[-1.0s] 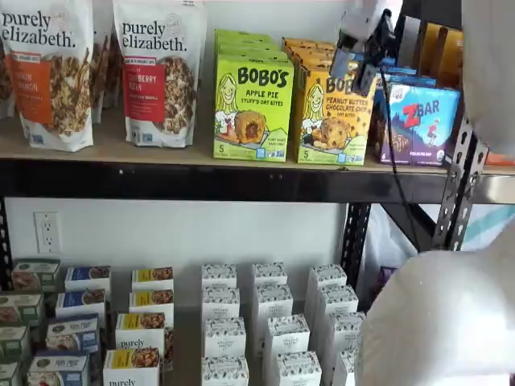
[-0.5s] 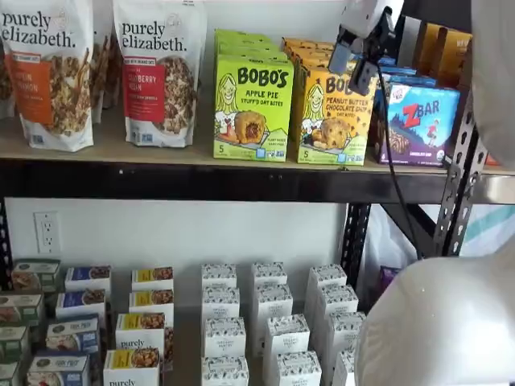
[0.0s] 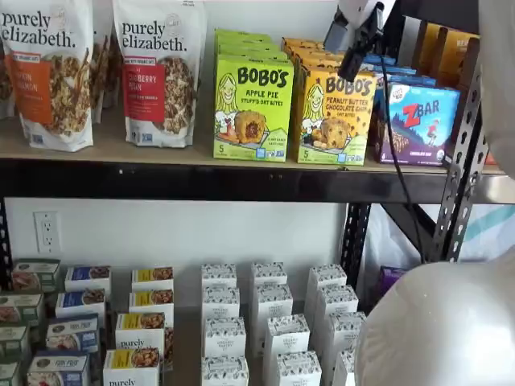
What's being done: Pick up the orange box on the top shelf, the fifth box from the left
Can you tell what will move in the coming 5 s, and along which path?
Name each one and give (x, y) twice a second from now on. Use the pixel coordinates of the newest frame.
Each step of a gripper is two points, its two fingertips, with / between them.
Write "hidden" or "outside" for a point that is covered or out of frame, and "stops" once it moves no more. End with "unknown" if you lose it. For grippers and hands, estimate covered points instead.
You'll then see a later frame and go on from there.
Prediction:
robot gripper: (346, 79)/(331, 51) (344, 70)/(331, 40) (358, 76)/(342, 51) (358, 87)/(341, 62) (359, 97)/(342, 71) (366, 101)/(348, 76) (366, 102)/(348, 78) (362, 106)/(346, 81) (360, 106)/(345, 82) (359, 106)/(346, 84) (359, 106)/(347, 87)

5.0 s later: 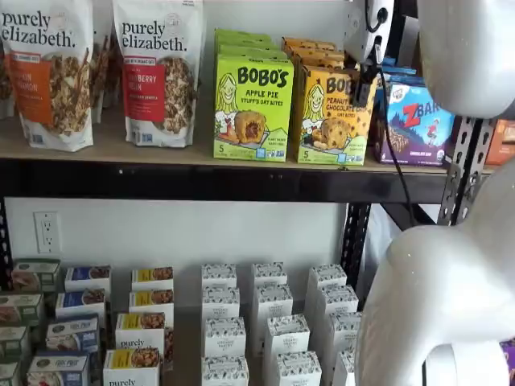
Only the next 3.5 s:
orange Bobo's peanut butter chocolate chip box: (334, 115) (334, 115) (335, 116) (334, 116) (337, 111) (344, 112) (352, 113) (357, 113)
robot gripper: (359, 106)/(347, 87) (359, 106)/(348, 91) (358, 105)/(349, 92) (357, 105)/(349, 93) (360, 100)/(352, 88) (370, 100)/(361, 88) (380, 101)/(370, 88) (388, 101)/(377, 88)

